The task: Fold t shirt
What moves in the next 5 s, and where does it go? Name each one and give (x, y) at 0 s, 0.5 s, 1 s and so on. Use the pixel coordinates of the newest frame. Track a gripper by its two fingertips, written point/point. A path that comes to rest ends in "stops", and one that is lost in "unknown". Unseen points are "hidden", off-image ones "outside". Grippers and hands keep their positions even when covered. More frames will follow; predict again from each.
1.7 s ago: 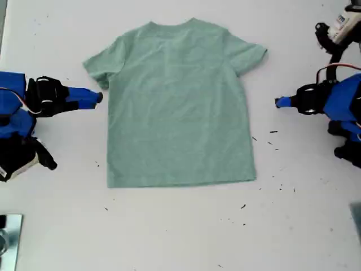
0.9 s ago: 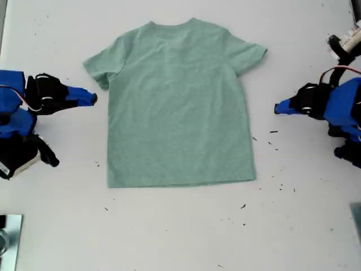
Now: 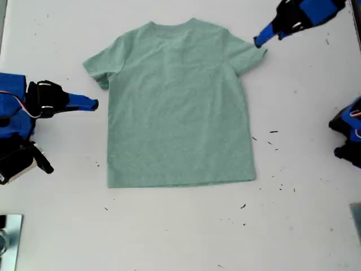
green t-shirt: (178, 104) (183, 101) (189, 99) (190, 100) stops
robot's left gripper: (97, 110)/(97, 110) (97, 110)/(97, 110) (97, 110)/(97, 110) (97, 110)/(97, 110) (97, 110)/(97, 110) (97, 110)/(97, 110) (97, 110)/(98, 109) (97, 106)/(97, 106) (97, 44)/(97, 44) (104, 23)/(116, 23) (117, 43)/(137, 44)
robot's right gripper: (279, 29)/(261, 34) (284, 25)/(255, 33) (269, 42)/(262, 43) (274, 34)/(273, 34) (206, 49)/(202, 50) (205, 55)/(191, 61) (277, 73)/(265, 76) (286, 104)/(284, 104) (284, 103)/(282, 103) stops

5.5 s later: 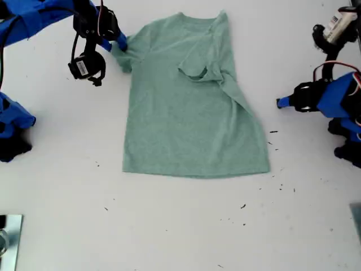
green t-shirt: (191, 102) (175, 90) (178, 98) (178, 97) (178, 97) (178, 97) (178, 97) (180, 97) (183, 97) stops
robot's left gripper: (117, 50)/(123, 51) (114, 7)/(115, 7) (185, 56)/(198, 59) (128, 27)/(129, 27) (97, 107)/(97, 107) stops
robot's right gripper: (283, 101)/(281, 101) (283, 101)/(281, 101) (283, 101)/(281, 101) (282, 101)/(280, 101) (282, 102)/(280, 102) (264, 109)/(259, 111) (255, 114)/(232, 125) (257, 127)/(241, 134) (255, 133)/(254, 133) (249, 119)/(248, 119) (203, 130)/(201, 131)

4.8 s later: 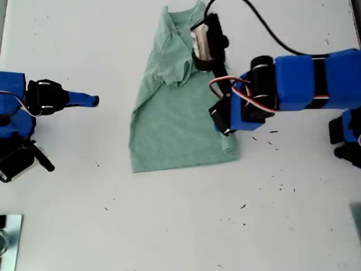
green t-shirt: (185, 99) (183, 99) (183, 99) (183, 99) (183, 99) (183, 99) (178, 100) (172, 102) (168, 104) (180, 104) (177, 108)
robot's left gripper: (98, 107)/(98, 107) (98, 107)/(98, 106) (98, 107)/(98, 107) (98, 108)/(98, 108) (95, 122)/(95, 122) (115, 127)/(132, 132) (120, 130)/(136, 134) (135, 139)/(135, 139) (112, 118)/(112, 118) (172, 143)/(177, 144) (163, 143)/(174, 147)
robot's right gripper: (223, 123)/(223, 124) (201, 134)/(184, 142) (252, 98)/(247, 101) (277, 109)/(275, 110) stops

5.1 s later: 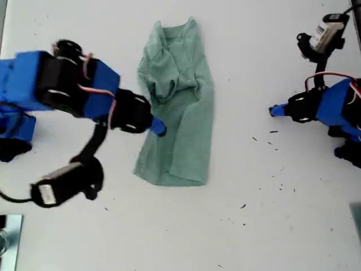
green t-shirt: (176, 109) (175, 108) (174, 107) (174, 106) (174, 106) (174, 105) (173, 107) (166, 115) (161, 108) (158, 93) (160, 88)
robot's left gripper: (151, 131)/(159, 133) (114, 134)/(119, 134) (97, 124)/(97, 124) (96, 121)/(96, 121) (127, 170)/(142, 176) (138, 168)/(156, 174) (153, 163)/(160, 165) (163, 206)/(163, 206) (165, 134)/(166, 134) (136, 72)/(150, 69) (83, 46)/(90, 37)
robot's right gripper: (275, 109)/(273, 109) (275, 109)/(273, 109) (275, 109)/(273, 109) (272, 114)/(270, 115) (217, 144)/(193, 159) (212, 154)/(190, 168) (204, 163)/(196, 168) (197, 176)/(195, 178) (181, 106)/(180, 107) (179, 66)/(167, 74) (269, 21)/(263, 20)

